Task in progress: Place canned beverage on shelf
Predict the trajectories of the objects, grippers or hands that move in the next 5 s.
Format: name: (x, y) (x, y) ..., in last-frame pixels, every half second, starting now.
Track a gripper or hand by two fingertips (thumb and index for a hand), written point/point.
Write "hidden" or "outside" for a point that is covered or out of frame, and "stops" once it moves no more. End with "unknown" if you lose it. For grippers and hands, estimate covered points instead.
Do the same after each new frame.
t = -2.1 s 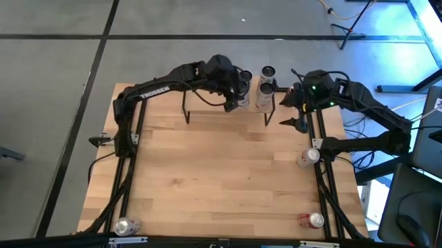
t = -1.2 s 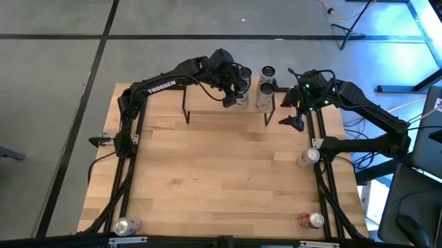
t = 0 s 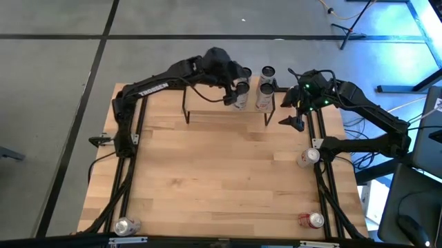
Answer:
silver Diet Coke can: (308, 158) (308, 158) (308, 158) (308, 158) (308, 158) (308, 158) (303, 159) (286, 197) (262, 215) (235, 223) (229, 224)
robot's left gripper: (242, 75)/(245, 92) (229, 92)/(235, 106) (207, 141)/(211, 158) (188, 154)/(190, 173) (184, 157)/(188, 174) (187, 157)/(190, 175) (190, 158)/(193, 175) (190, 159)/(193, 177) (194, 163)/(196, 181) (205, 188)/(204, 205) (211, 205)/(209, 221)
robot's right gripper: (279, 122)/(281, 107) (276, 122)/(278, 107) (273, 129)/(272, 113) (283, 147)/(290, 134) (297, 148)/(312, 139) (301, 160)/(315, 151) (300, 160)/(308, 154) (279, 159)/(283, 155) (270, 182)/(276, 174) (251, 214)/(257, 205) (238, 224)/(243, 216)

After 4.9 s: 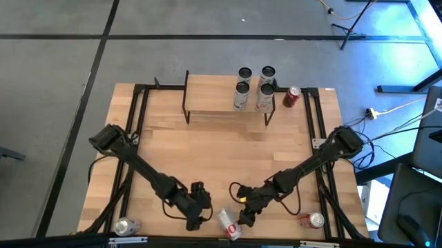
silver Diet Coke can: (229, 224) (230, 224) (233, 223) (235, 212) (237, 198) (237, 184) (237, 185) (235, 187) (231, 195) (229, 190) (228, 179)
robot's left gripper: (209, 203)/(208, 219) (219, 201)/(218, 217) (223, 198)/(223, 214) (230, 187)/(231, 201) (220, 183)/(220, 198) (219, 182)/(219, 198) (233, 179)/(230, 194) (237, 179)/(231, 192) (232, 189)/(225, 201) (231, 183)/(226, 194) (228, 166)/(225, 179)
robot's right gripper: (239, 223)/(244, 215) (234, 220)/(239, 212) (230, 216)/(236, 207) (236, 212)/(244, 204) (229, 191)/(236, 183) (237, 187)/(243, 177) (258, 199)/(264, 188) (265, 205)/(271, 193) (263, 203)/(270, 191) (262, 205)/(269, 194) (259, 192)/(264, 180)

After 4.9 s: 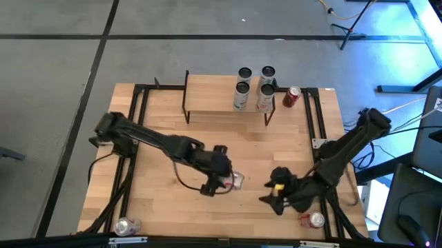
silver Diet Coke can: (229, 180) (226, 176) (225, 173) (227, 165) (228, 159) (228, 163) (226, 167) (216, 170) (204, 169) stops
robot's left gripper: (230, 171)/(226, 184) (228, 170)/(227, 182) (228, 169)/(225, 181) (230, 156)/(228, 168) (231, 152)/(229, 164) (231, 152)/(229, 166) (227, 171)/(222, 186) (205, 183)/(204, 197) (199, 191)/(198, 204) (200, 190)/(199, 203) (201, 188)/(200, 202)
robot's right gripper: (260, 198)/(265, 186) (251, 173)/(255, 159) (233, 175)/(232, 157) (233, 169)/(233, 150) (226, 162)/(227, 146) (226, 159)/(227, 145) (225, 172)/(225, 158) (212, 173)/(215, 161) (199, 172)/(203, 161) (198, 176)/(203, 160) (204, 176)/(207, 162)

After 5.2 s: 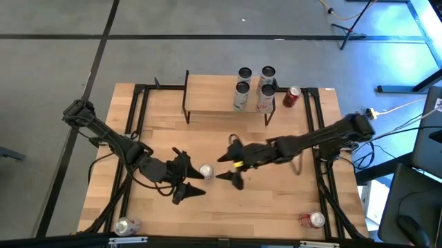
silver Diet Coke can: (207, 172) (207, 172) (207, 172) (207, 172) (207, 172) (211, 163) (219, 148) (218, 94) (219, 87) (222, 88) (224, 89)
robot's left gripper: (205, 179)/(205, 193) (205, 160)/(209, 177) (203, 168)/(206, 184) (199, 158)/(202, 176) (205, 161)/(206, 178) (209, 164)/(211, 177) (223, 153)/(225, 164) (221, 87)/(226, 97) (221, 81)/(223, 90) (226, 82)/(226, 91) (228, 81)/(228, 94)
robot's right gripper: (217, 176)/(218, 162) (232, 179)/(234, 164) (235, 178)/(238, 164) (235, 178)/(238, 165) (235, 178)/(238, 165) (239, 180)/(241, 166) (261, 147)/(263, 132) (269, 118)/(273, 102) (272, 107)/(277, 93) (274, 101)/(281, 89) (274, 102)/(281, 90)

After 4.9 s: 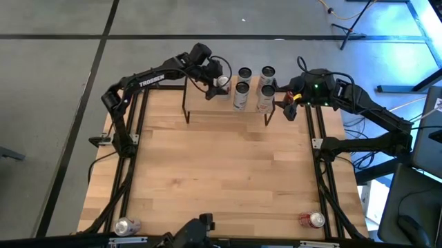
silver Diet Coke can: (128, 226) (128, 226) (128, 226) (128, 226) (128, 226) (128, 226) (128, 226) (128, 226) (128, 226) (145, 208) hidden
robot's left gripper: (228, 81)/(228, 93) (225, 71)/(227, 86) (210, 76)/(216, 87) (174, 124)/(178, 137) (152, 176)/(153, 191) (125, 205)/(125, 223) (120, 216)/(120, 234) (121, 217)/(121, 235) (127, 217)/(125, 234) (153, 198)/(147, 211) (184, 174)/(174, 183)
robot's right gripper: (274, 102)/(281, 89) (275, 103)/(281, 90) (273, 100)/(280, 89) (259, 120)/(261, 107) (232, 159)/(234, 144) (228, 177)/(231, 162) stops

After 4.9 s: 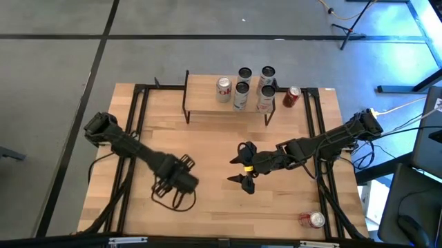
human hand: outside outside outside (41, 189)/(41, 197) (60, 143)/(61, 150) (80, 110)/(78, 117) (81, 63)/(80, 70) (102, 38)/(99, 46) outside outside outside
robot's left gripper: (181, 175)/(172, 184) (190, 177)/(178, 187) (191, 174)/(179, 186) (183, 172)/(187, 188) (186, 181)/(198, 191) (179, 181)/(193, 189) (179, 180)/(192, 189) (184, 178)/(193, 188) (200, 166)/(198, 177) (214, 169)/(205, 178) (217, 159)/(209, 177)
robot's right gripper: (228, 178)/(231, 163) (228, 177)/(231, 162) (228, 177)/(231, 162) (243, 178)/(243, 163) (263, 165)/(262, 148) (267, 166)/(265, 149) (265, 164)/(263, 147) (262, 162)/(261, 145) (257, 157)/(260, 141) (252, 158)/(258, 145) (254, 161)/(259, 147)

